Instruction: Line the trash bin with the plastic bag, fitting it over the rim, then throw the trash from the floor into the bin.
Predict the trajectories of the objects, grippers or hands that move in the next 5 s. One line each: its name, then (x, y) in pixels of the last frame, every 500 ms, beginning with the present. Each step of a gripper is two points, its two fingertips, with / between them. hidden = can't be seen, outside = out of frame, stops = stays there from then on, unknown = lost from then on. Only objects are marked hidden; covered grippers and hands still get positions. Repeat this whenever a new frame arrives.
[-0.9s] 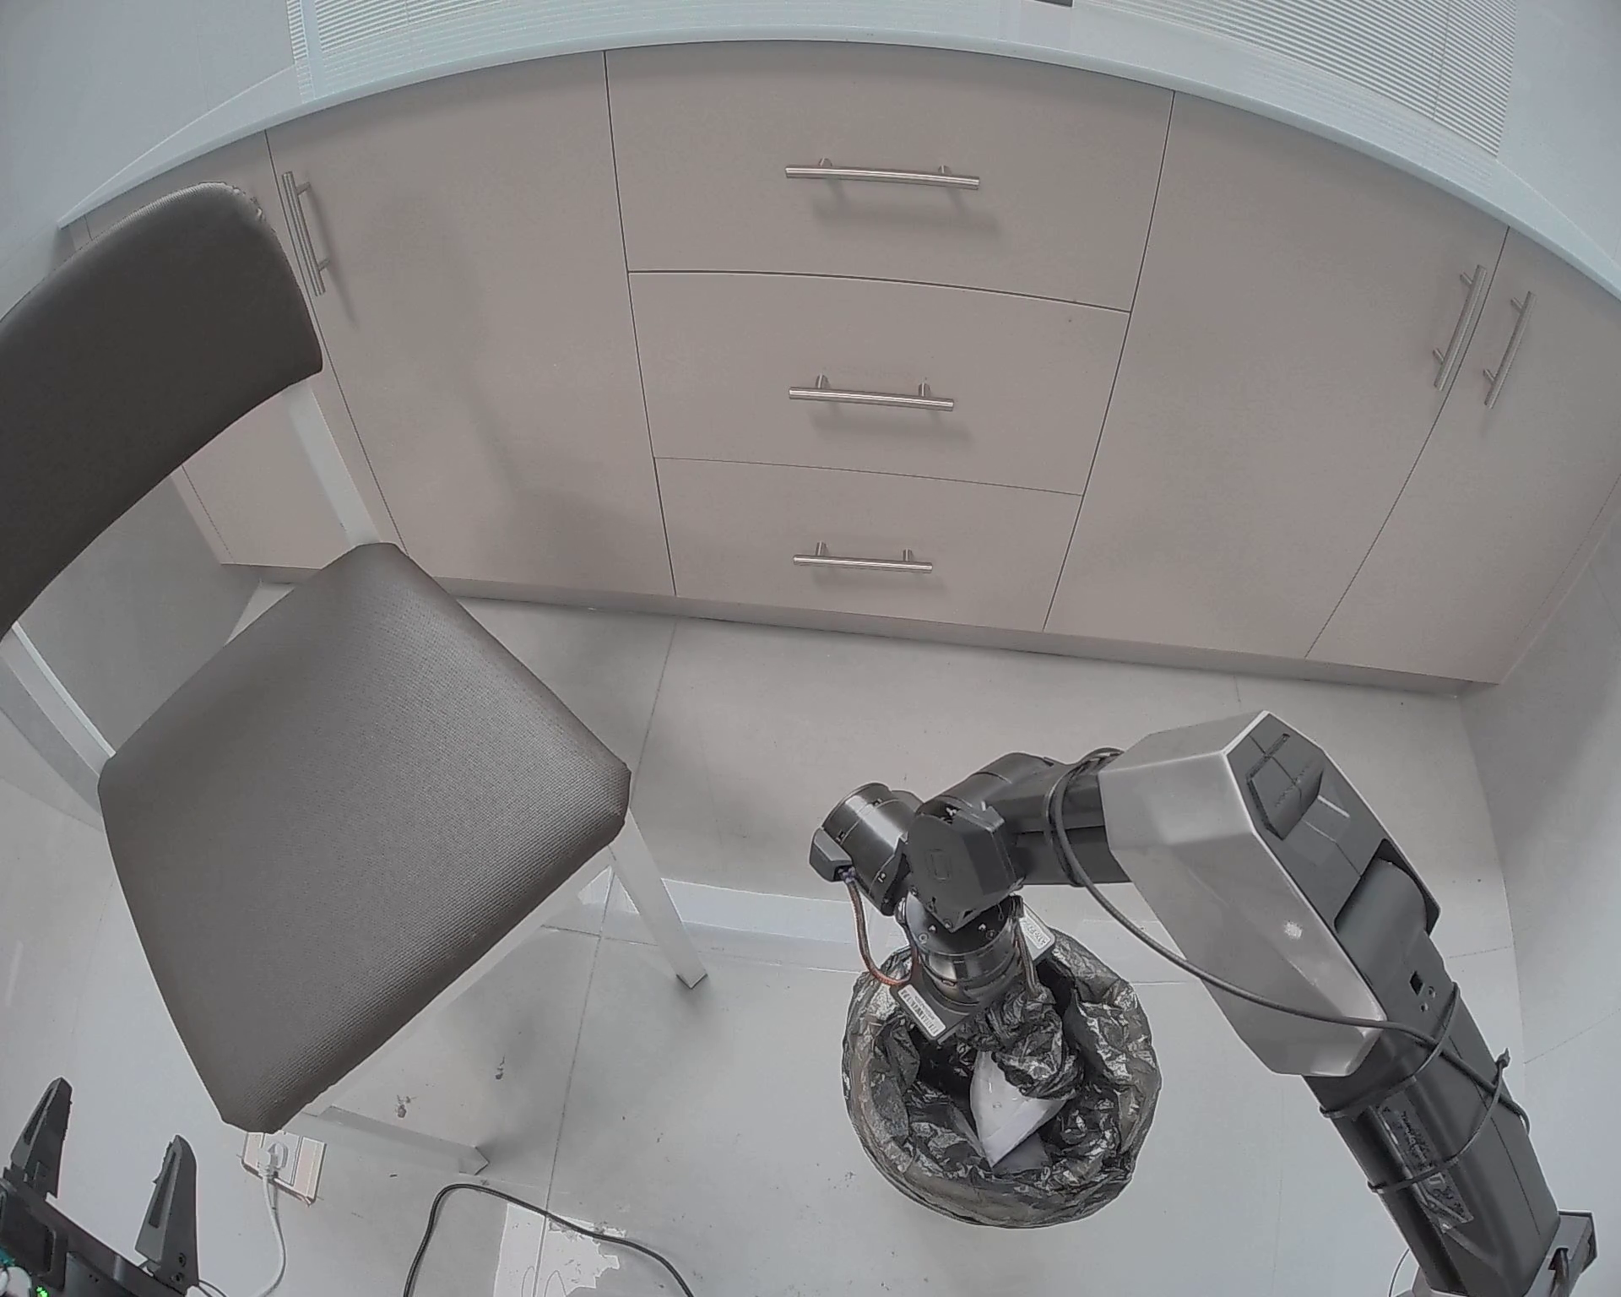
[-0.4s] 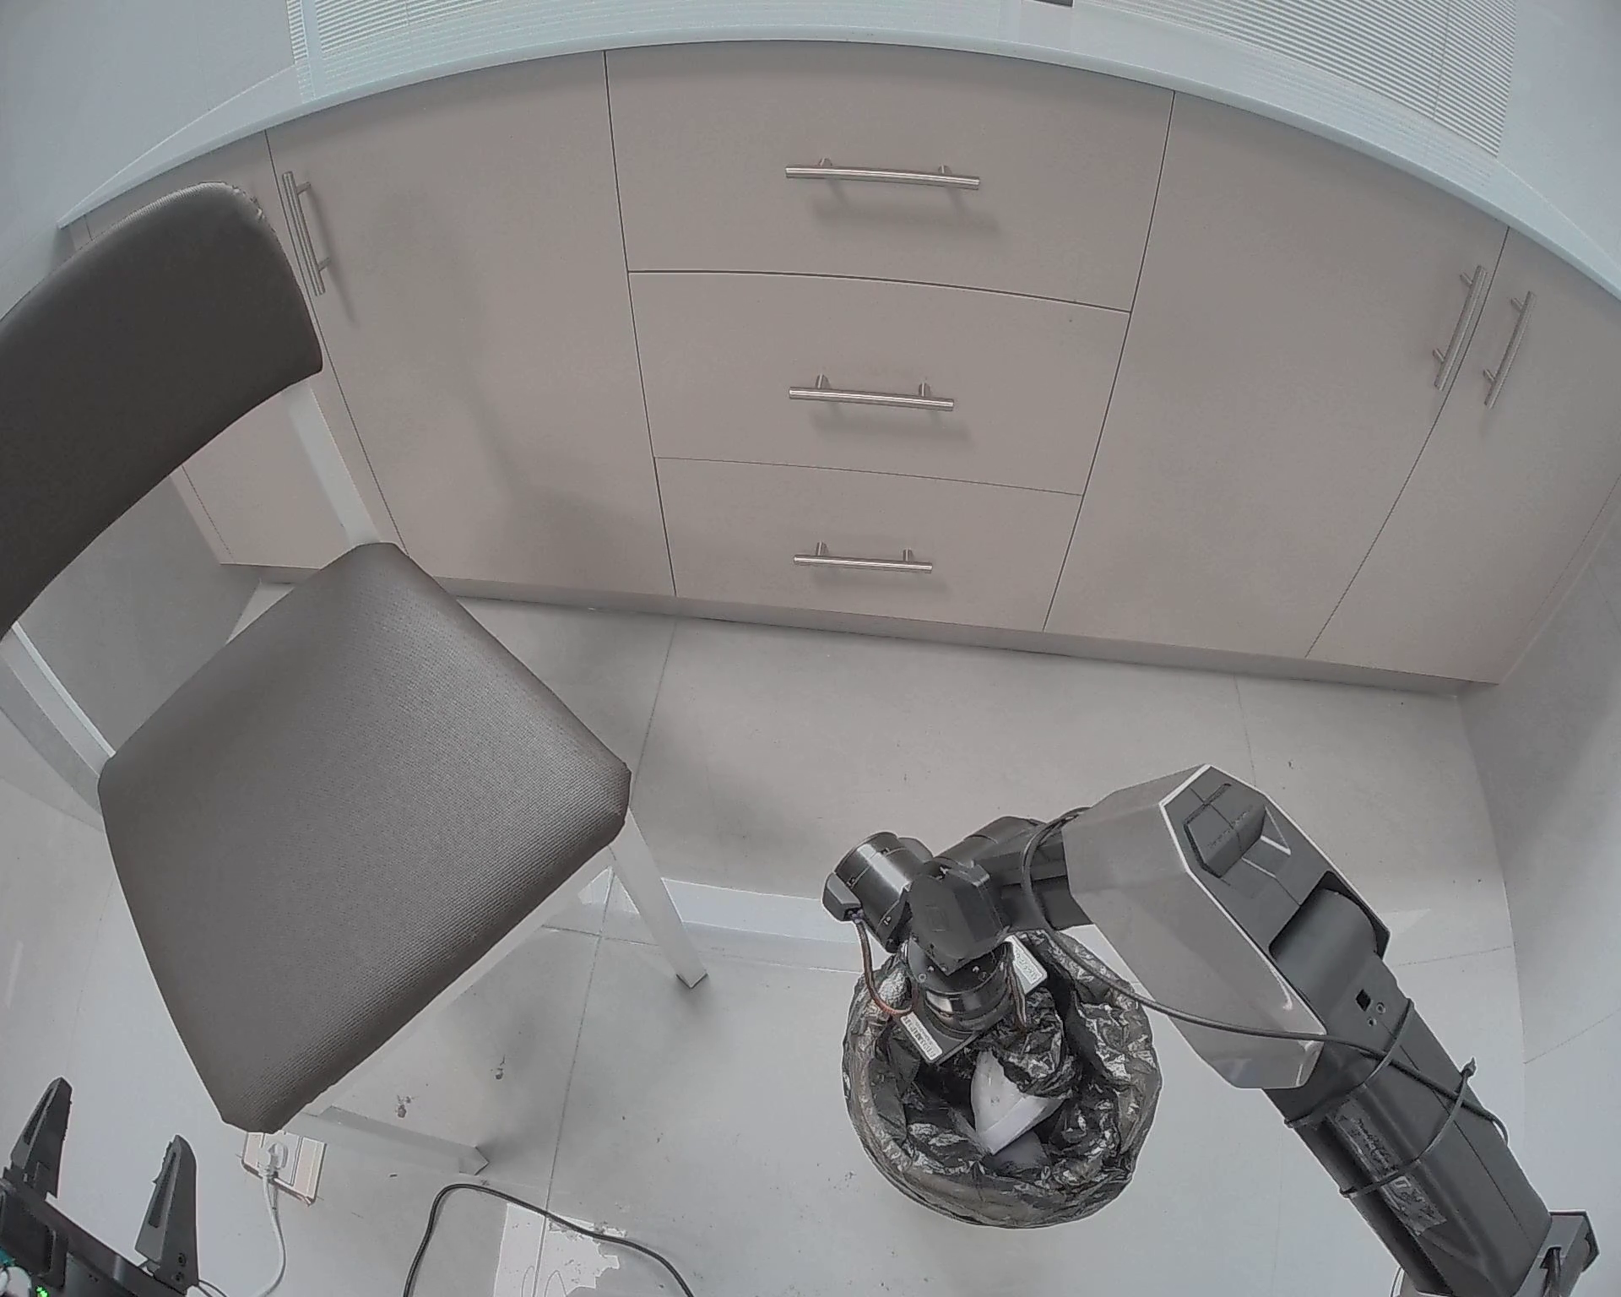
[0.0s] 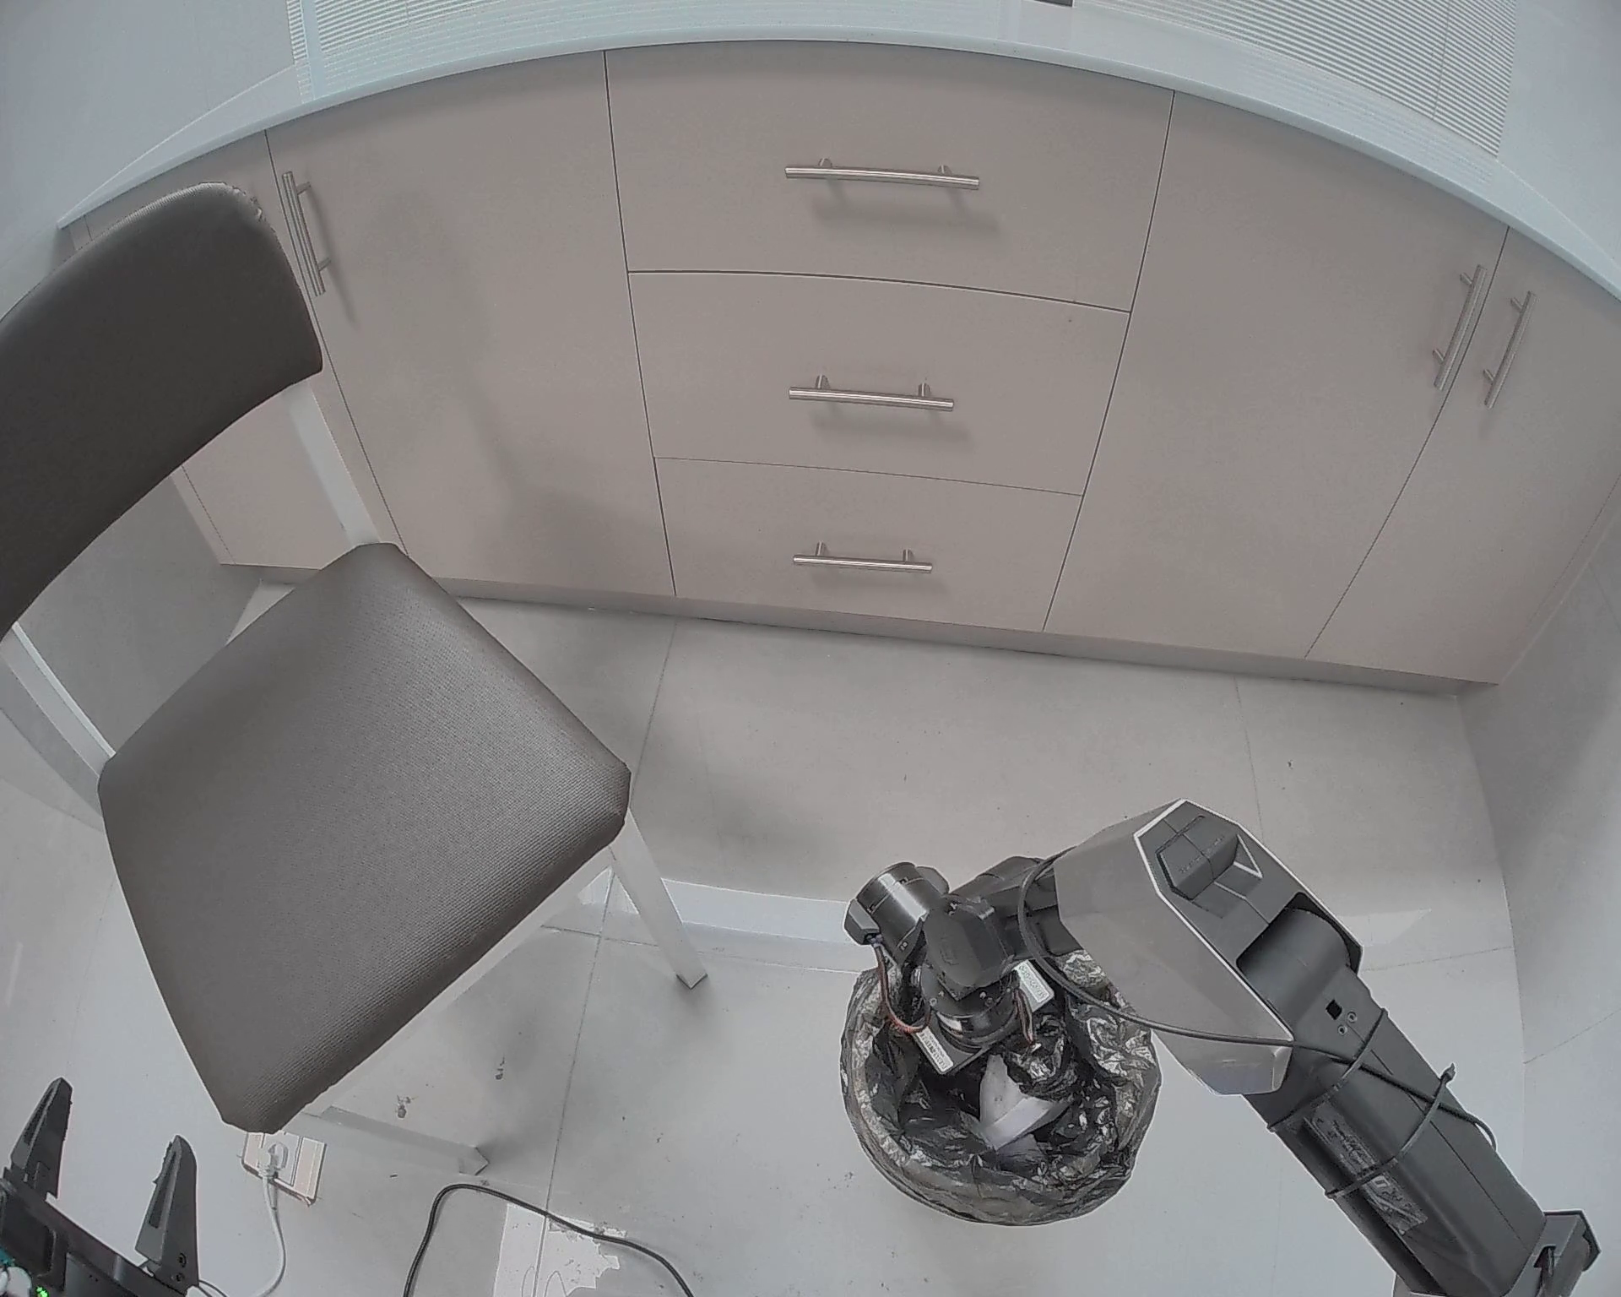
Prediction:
robot's right gripper: (989, 1030)/(993, 1028) (987, 1016)/(991, 1013) (1004, 1039)/(1008, 1036) (994, 1038)/(999, 1036) (990, 1050)/(994, 1048) (1001, 1050)/(1006, 1048) (1020, 1007)/(1025, 1005) (1035, 944)/(1041, 941) (1169, 827)/(1175, 825) (1485, 701)/(1490, 697) outside

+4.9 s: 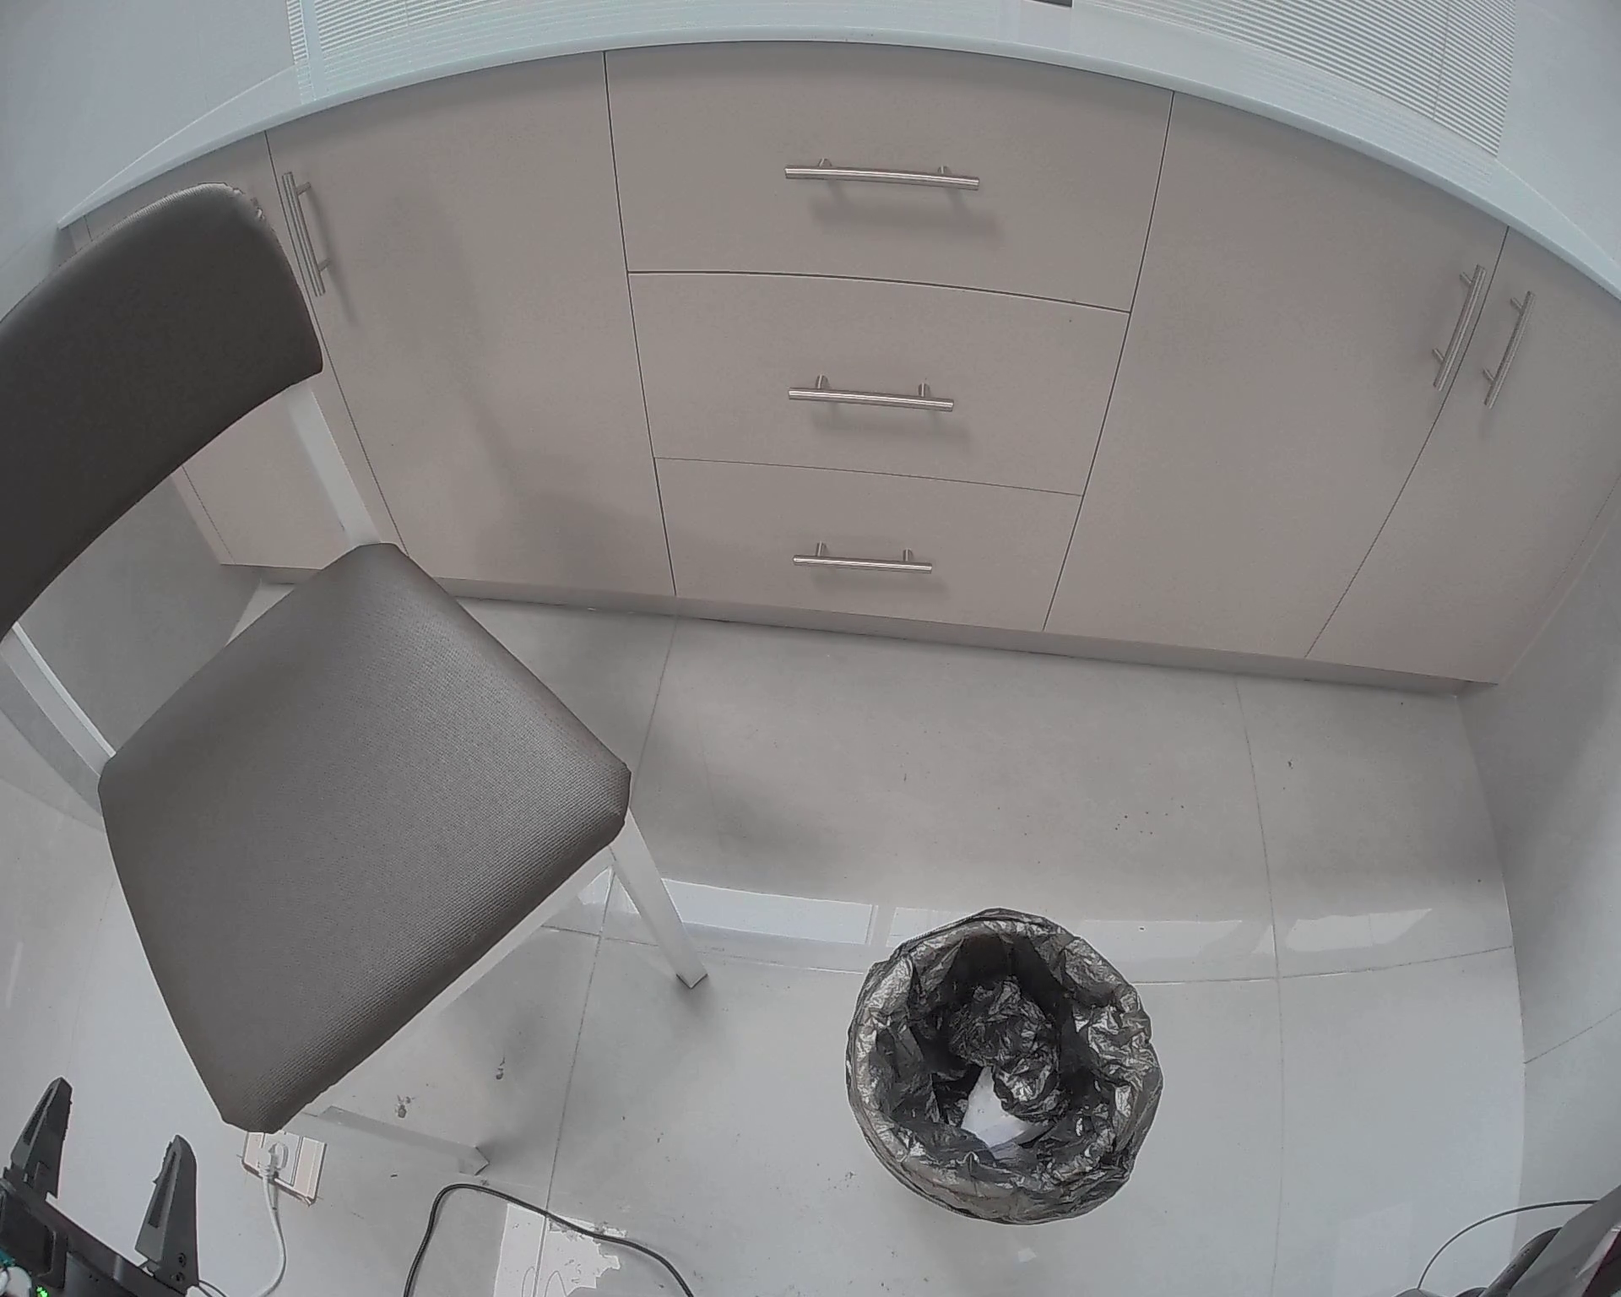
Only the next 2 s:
robot's right gripper: outside outside outside outside (1588, 1043)/(1592, 1040)

